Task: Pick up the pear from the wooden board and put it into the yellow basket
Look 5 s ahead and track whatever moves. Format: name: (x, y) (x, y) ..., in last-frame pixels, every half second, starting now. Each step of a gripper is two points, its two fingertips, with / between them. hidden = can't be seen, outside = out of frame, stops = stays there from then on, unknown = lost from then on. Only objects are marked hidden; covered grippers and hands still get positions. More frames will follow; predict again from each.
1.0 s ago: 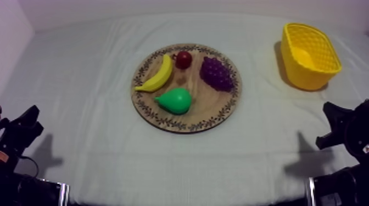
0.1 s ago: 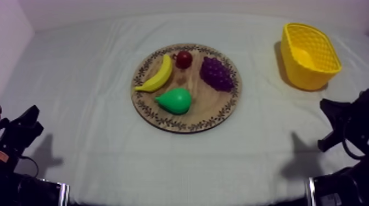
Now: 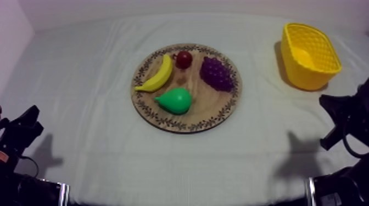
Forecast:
green toy pear: (175, 101) (175, 101) (175, 101) (175, 101) (175, 101) (175, 101) (175, 101) (171, 86) (164, 60) (202, 21) (271, 4)
right gripper: (321, 99)/(323, 145) (306, 62)/(334, 112) (246, 38)/(291, 73) (175, 58)/(194, 82) (164, 65)/(172, 80) (172, 79)/(174, 98) (175, 89)/(173, 111) (172, 79)/(170, 101) (166, 58)/(165, 79) outside outside

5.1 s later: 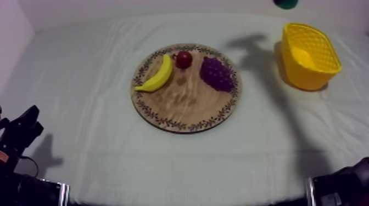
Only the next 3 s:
green toy pear: (285, 1) (301, 20) (314, 40) (312, 60) stops
right gripper: outside outside (305, 34)/(323, 35) (303, 37)/(325, 33) (313, 12)/(327, 12) (321, 17)/(325, 27) (331, 37)/(333, 52)

